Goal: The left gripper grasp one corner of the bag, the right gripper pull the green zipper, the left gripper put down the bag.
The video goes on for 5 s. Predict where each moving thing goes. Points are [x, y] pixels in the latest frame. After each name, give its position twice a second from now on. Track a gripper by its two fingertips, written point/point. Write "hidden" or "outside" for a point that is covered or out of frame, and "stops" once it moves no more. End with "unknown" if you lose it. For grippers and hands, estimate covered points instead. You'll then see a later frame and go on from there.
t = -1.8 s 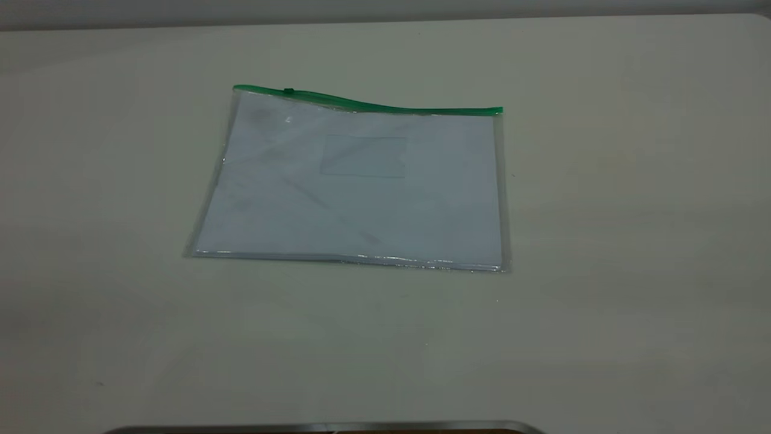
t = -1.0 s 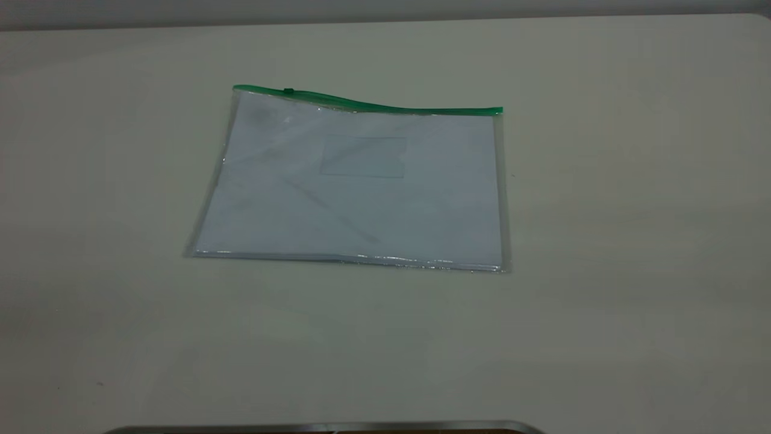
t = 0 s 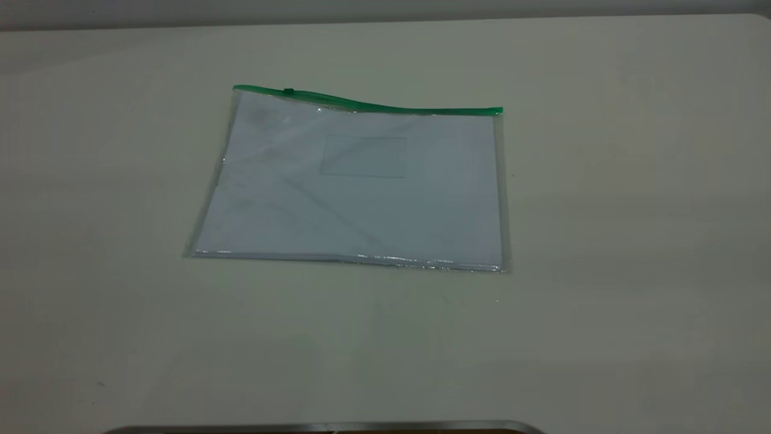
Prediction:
clear document bag with green zipper: [358, 183] [358, 183] [358, 183] [358, 183] [358, 183] [358, 183] [358, 181] [359, 176] [370, 180] [411, 218] [452, 253]
green zipper slider: [288, 92] [288, 92] [288, 92] [288, 92] [288, 92] [288, 92] [293, 83] [306, 69] [329, 62] [389, 87] [447, 112]
robot's left gripper: outside outside [21, 8]/[83, 0] [164, 66]/[204, 60] [206, 106]/[238, 102] [222, 123]/[252, 121] [253, 111]/[276, 107] [267, 104]/[269, 103] [290, 83]/[290, 85] [366, 106]/[365, 109] [408, 119]/[407, 123]
robot's right gripper: outside outside outside outside outside outside outside outside outside [604, 46]/[635, 31] [473, 103]/[497, 84]

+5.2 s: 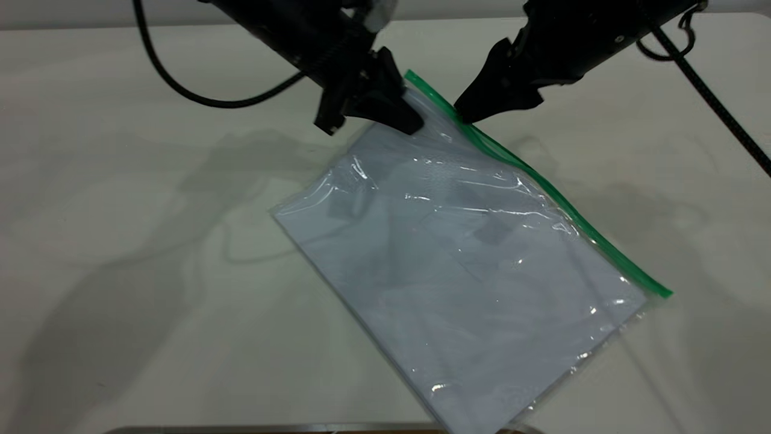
clear document bag with green zipper: [466, 259] [481, 265] [485, 265] [489, 263] [493, 260] [486, 239] [479, 217] [476, 200] [483, 202] [480, 212] [471, 216]
green zipper slider: [463, 118] [474, 123] [479, 119] [483, 118] [487, 117] [512, 120] [537, 122] [566, 126] [612, 139] [646, 159] [649, 169]
robot's left gripper: [424, 125]/[423, 128] [447, 128]/[446, 131] [452, 125]/[451, 129] [454, 121]/[453, 125] [458, 116]/[458, 120] [452, 112]/[452, 115] [415, 90]/[414, 93] [404, 81]/[404, 83] [397, 91]/[397, 94] [382, 105]/[382, 108] [381, 106]/[381, 109]
robot's right gripper: [460, 113]/[483, 96] [454, 135]/[476, 119] [467, 129]/[493, 113] [468, 125]/[474, 121] [476, 123]/[479, 121] [491, 129]/[493, 128] [509, 129]/[511, 128] [568, 132]/[570, 131] [612, 143]/[614, 143] [656, 170]/[658, 169] [662, 176]/[668, 176]

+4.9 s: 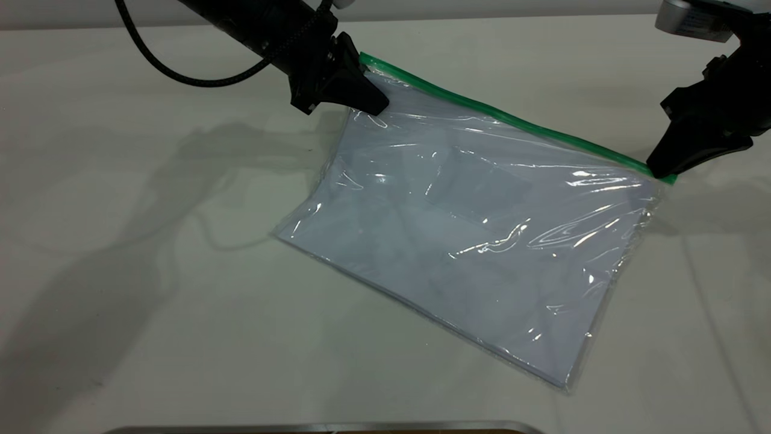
clear document bag with green zipper: [477, 216] [439, 217] stops
green zipper slider: [657, 169] [610, 171] stops
robot's left gripper: [382, 106]/[381, 109] [358, 88]/[362, 114] outside outside outside outside outside outside outside outside outside
robot's right gripper: [662, 177]/[666, 176] [663, 161]/[702, 157] outside outside outside outside outside outside outside outside outside

